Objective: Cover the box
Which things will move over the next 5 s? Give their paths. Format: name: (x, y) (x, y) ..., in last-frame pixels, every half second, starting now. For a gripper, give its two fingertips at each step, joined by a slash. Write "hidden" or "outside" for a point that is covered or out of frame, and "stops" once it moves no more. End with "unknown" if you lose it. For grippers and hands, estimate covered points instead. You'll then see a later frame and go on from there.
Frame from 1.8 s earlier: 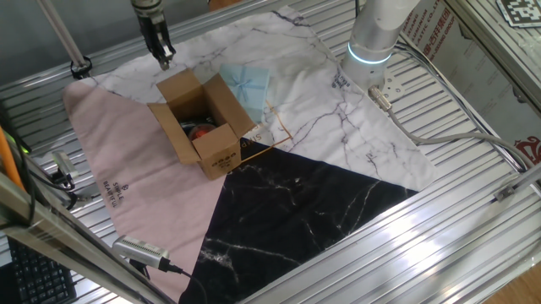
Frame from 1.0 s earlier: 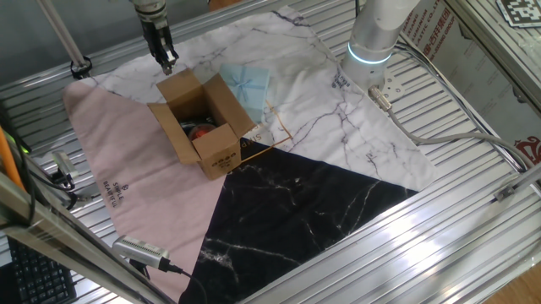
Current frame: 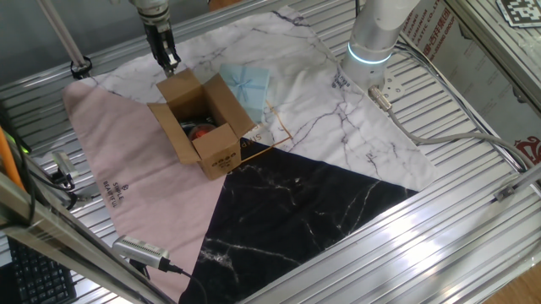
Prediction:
gripper: (170, 77)/(170, 77) (170, 79)/(170, 79) (172, 80)/(172, 80) (171, 82)/(171, 82) (172, 83)/(172, 83) (174, 83)/(174, 83) (176, 84)/(176, 84) (176, 86)/(176, 86) (178, 91)/(178, 91) (180, 92)/(180, 92) (183, 93)/(183, 93)

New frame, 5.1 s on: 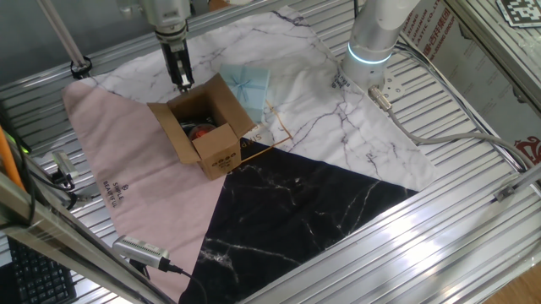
gripper: (184, 94)/(184, 94) (187, 99)/(187, 99) (188, 99)/(188, 99) (190, 103)/(190, 103) (190, 101)/(190, 101) (191, 100)/(191, 100) (191, 101)/(191, 101) (191, 102)/(191, 102) stops

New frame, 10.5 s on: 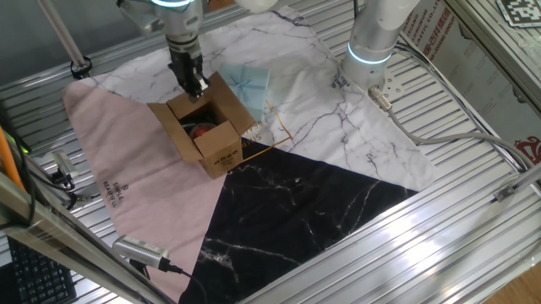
gripper: (193, 101)/(193, 101) (193, 100)/(193, 100) (192, 101)/(192, 101) (193, 100)/(193, 100) (193, 100)/(193, 100) (193, 100)/(193, 100) (192, 100)/(192, 100) (189, 103)/(189, 103) (183, 109)/(183, 109) (174, 116)/(174, 116) (168, 118)/(168, 118)

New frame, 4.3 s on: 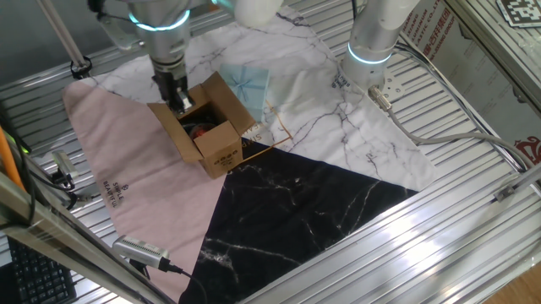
gripper: (177, 114)/(177, 114) (171, 116)/(171, 116) (167, 120)/(167, 120) (167, 120)/(167, 120) (167, 120)/(167, 120) (166, 120)/(166, 120) (168, 120)/(168, 120) (167, 120)/(167, 120) (162, 121)/(162, 121) (152, 127)/(152, 127) (143, 133)/(143, 133)

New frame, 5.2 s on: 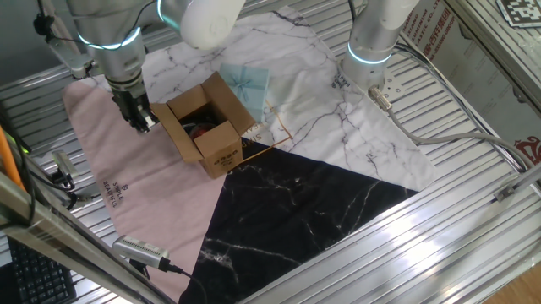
gripper: (143, 134)/(143, 134) (145, 134)/(145, 134) (149, 138)/(149, 138) (151, 139)/(151, 139) (155, 135)/(155, 135) (159, 133)/(159, 133) (161, 132)/(161, 132) (165, 129)/(165, 129) (169, 127)/(169, 127) (175, 124)/(175, 124) (179, 122)/(179, 122)

